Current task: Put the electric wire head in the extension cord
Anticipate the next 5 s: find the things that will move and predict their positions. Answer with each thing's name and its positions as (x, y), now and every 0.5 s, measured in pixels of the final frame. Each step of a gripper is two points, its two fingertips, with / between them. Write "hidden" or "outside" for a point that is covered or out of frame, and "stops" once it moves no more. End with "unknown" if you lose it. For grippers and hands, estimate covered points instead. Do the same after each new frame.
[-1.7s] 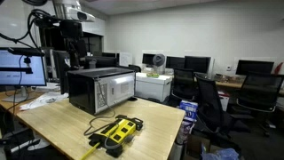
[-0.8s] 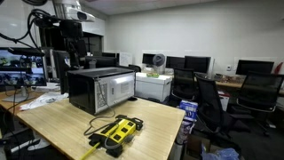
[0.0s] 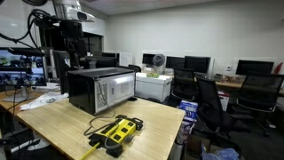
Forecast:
gripper: (82, 66)/(74, 63) (82, 66)/(74, 63) (82, 72)/(74, 67) (97, 86)/(87, 80) (114, 105)/(99, 98) (128, 124)/(110, 116) (137, 136)/(119, 128) (135, 143)/(118, 135) (135, 141)/(118, 134) (135, 151)/(119, 143) (142, 155)/(124, 147)

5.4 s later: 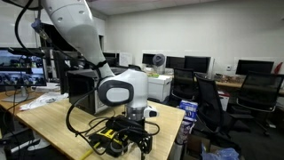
grey electric plug: (131, 140) (133, 141) (131, 140) hidden hidden hidden hidden (102, 125) (102, 127) (103, 125) (109, 121)
gripper: (142, 158)/(126, 152) (138, 154)/(130, 151) (127, 150)/(126, 149) (121, 145)/(121, 144) (124, 141)/(123, 140) (119, 133)/(118, 133) (101, 126)/(101, 126) (90, 129)/(89, 128) (91, 128)/(90, 127) (94, 123)/(93, 122) (102, 119)/(102, 118)

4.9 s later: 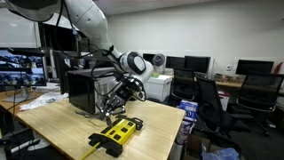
grey electric plug: (109, 121) (112, 123) (114, 124) (114, 127) (114, 130) (114, 133) stops
gripper: (101, 119)/(100, 119) (104, 122)/(104, 121) (106, 122)/(106, 121) (105, 124)/(104, 123) (104, 128)/(103, 127) (106, 127)/(106, 127) (106, 128)/(105, 127) (108, 128)/(107, 128) (108, 129)/(107, 128) (108, 128)/(107, 128) (112, 130)/(111, 129)

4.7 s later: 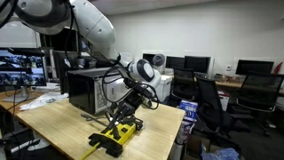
gripper: (109, 129)/(109, 128) (112, 129)/(111, 129) (112, 128)/(111, 127) (113, 128)/(113, 127) (114, 127)/(114, 126) (115, 127)/(115, 127) (117, 130)/(116, 130) (117, 138)/(112, 135) (125, 145)/(110, 139) (128, 135)/(111, 128) (132, 129)/(115, 125)

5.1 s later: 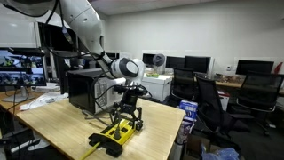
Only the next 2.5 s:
gripper: (132, 129)/(115, 125) (131, 123)/(115, 121) (127, 111)/(113, 107) (118, 95)/(105, 93) (103, 93)/(90, 92) (99, 92)/(87, 90)

